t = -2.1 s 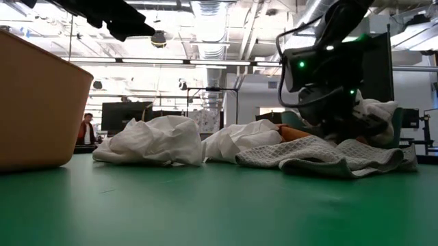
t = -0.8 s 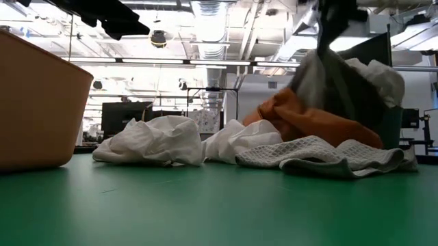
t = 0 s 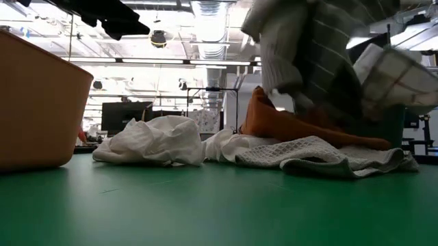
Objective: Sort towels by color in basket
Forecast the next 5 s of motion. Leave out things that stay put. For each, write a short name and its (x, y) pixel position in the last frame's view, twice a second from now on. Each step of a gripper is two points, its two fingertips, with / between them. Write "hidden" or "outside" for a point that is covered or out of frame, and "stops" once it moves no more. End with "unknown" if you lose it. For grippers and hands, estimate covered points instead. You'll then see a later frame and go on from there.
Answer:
light gray waffle towel: (281, 34) (246, 17) (216, 123) (216, 131) (216, 139) stops
gray checked towel: (332, 51) (293, 44) (267, 109) (264, 110) stops
white plaid towel: (390, 83) (380, 113) (380, 115) (380, 115) (380, 116) (374, 114) (375, 116) (373, 116) stops
orange towel: (302, 128) (302, 129) (311, 137) stops
robot's left gripper: (149, 29)/(140, 18) (149, 29)/(141, 18) (152, 34)/(144, 24) (153, 36)/(146, 27) (152, 37)/(145, 28) (152, 38)/(146, 30) (153, 37)/(148, 29) (151, 41)/(146, 34) (139, 43)/(133, 36) (138, 29)/(134, 21) (139, 28)/(136, 20)
robot's right gripper: outside outside (240, 3)/(241, 5) (308, 70)/(302, 73) (362, 122)/(356, 120) (359, 106)/(360, 99) (329, 81)/(329, 78) (314, 123)/(311, 120) (336, 128)/(337, 122) (334, 96)/(337, 90) (308, 108)/(307, 105)

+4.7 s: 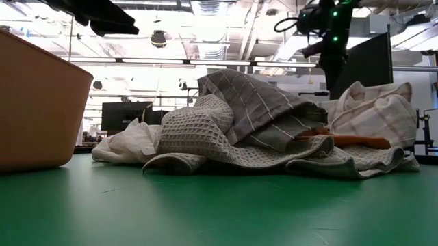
dark gray waffle towel: hidden hidden hidden hidden hidden hidden hidden hidden hidden (307, 122) (284, 80)
white plaid towel: (370, 116) (370, 116) (371, 116) (372, 116) (373, 115) (373, 115) (373, 115) (367, 113) (366, 113) (368, 109) (364, 108)
robot's right gripper: (328, 91)/(329, 87) (297, 116)/(297, 111) (352, 124)/(350, 121) (318, 119)/(319, 115) (317, 132)/(312, 129) (320, 132)/(314, 128) (322, 132)/(315, 126) (322, 143)/(317, 139) (315, 134)/(315, 134) (304, 96)/(304, 96) (271, 3)/(271, 3)

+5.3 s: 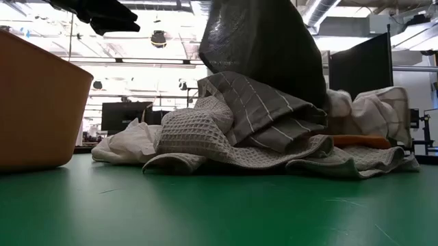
light gray waffle towel: (216, 139) (216, 142) (216, 143) (210, 145) (204, 146) stops
gray checked towel: (261, 113) (264, 118) (267, 123) (257, 121) (248, 120) stops
dark gray waffle towel: (264, 55) (257, 67) (252, 77) (225, 83) (198, 89) stops
white plaid towel: (364, 119) (360, 120) (357, 120) (357, 121) (357, 122) (358, 122) (353, 119) (332, 105) (331, 82) (317, 76) (310, 90)
plain white towel: (149, 143) (149, 143) (149, 143) (140, 144) (132, 145) stops
robot's left gripper: (140, 26)/(137, 18) (136, 36)/(134, 28) (133, 43)/(130, 35) (135, 39)/(132, 30) (134, 39)/(132, 31) (131, 46)/(128, 38) (133, 43)/(129, 36) (132, 32)/(139, 35) (133, 40)/(143, 28) (135, 41)/(144, 25) (137, 38)/(145, 22)
robot's right gripper: outside (267, 47)/(262, 54) (300, 70)/(299, 72) (245, 115)/(241, 115) (269, 77)/(267, 77) (347, 118)/(339, 117) (337, 126)/(337, 126) (307, 73)/(308, 72) (330, 15)/(331, 15) outside (323, 40)/(324, 40)

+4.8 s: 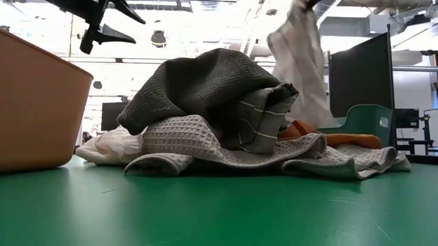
white plaid towel: (302, 79) (321, 106) (324, 119) (326, 120) (327, 123) stops
robot's left gripper: (137, 38)/(145, 22) (138, 40)/(146, 23) (133, 35)/(142, 21) (132, 33)/(140, 19) (132, 34)/(140, 20) (129, 40)/(138, 26) (130, 42)/(138, 27) (126, 45)/(134, 29) (119, 36)/(127, 21) (126, 37)/(134, 23) (132, 41)/(140, 27)
robot's right gripper: (304, 15)/(304, 15) (335, 72)/(335, 72) (338, 107)/(340, 107) (330, 85)/(336, 86) (333, 93)/(340, 94) (303, 98)/(308, 102) (309, 117)/(315, 119) (318, 110)/(325, 113) (308, 104)/(314, 105) (329, 121)/(334, 122) (317, 105)/(322, 107)

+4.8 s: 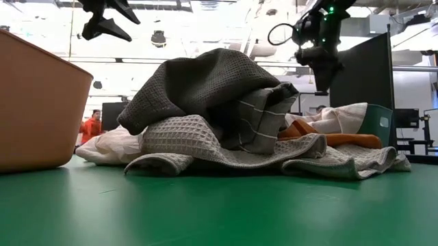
white plaid towel: (328, 123) (328, 123) (329, 123) (330, 124) (331, 124) (333, 124) stops
robot's left gripper: (132, 39)/(139, 24) (127, 41)/(134, 26) (125, 47)/(132, 31) (128, 42)/(135, 24) (130, 39)/(137, 23) (132, 33)/(138, 18) (130, 33)/(137, 18) (130, 34)/(137, 20) (124, 37)/(131, 22) (124, 39)/(132, 25) (122, 37)/(130, 22)
robot's right gripper: (320, 93)/(325, 95) (322, 124)/(327, 125) (303, 120)/(310, 122) (317, 135)/(324, 135) (301, 98)/(307, 100) (298, 139)/(304, 140) (310, 98)/(314, 101) (310, 150)/(315, 150) (329, 102)/(333, 105) (332, 143)/(338, 144) (328, 109)/(329, 110)

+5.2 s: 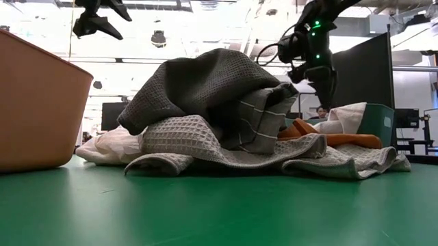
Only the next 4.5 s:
robot's left gripper: (122, 37)/(130, 22) (122, 37)/(129, 21) (124, 37)/(129, 22) (124, 37)/(129, 23) (124, 37)/(129, 23) (123, 35)/(128, 20) (122, 41)/(128, 27) (127, 40)/(130, 26) (142, 27)/(143, 12) (149, 21)/(151, 3)
robot's right gripper: (327, 111)/(330, 110) (345, 86)/(345, 92) (331, 100)/(322, 104) (342, 122)/(341, 122) (339, 108)/(339, 108) (327, 145)/(327, 144) (332, 124)/(336, 125) (286, 52)/(297, 60) (246, 25)/(251, 43) (239, 51)/(240, 64)

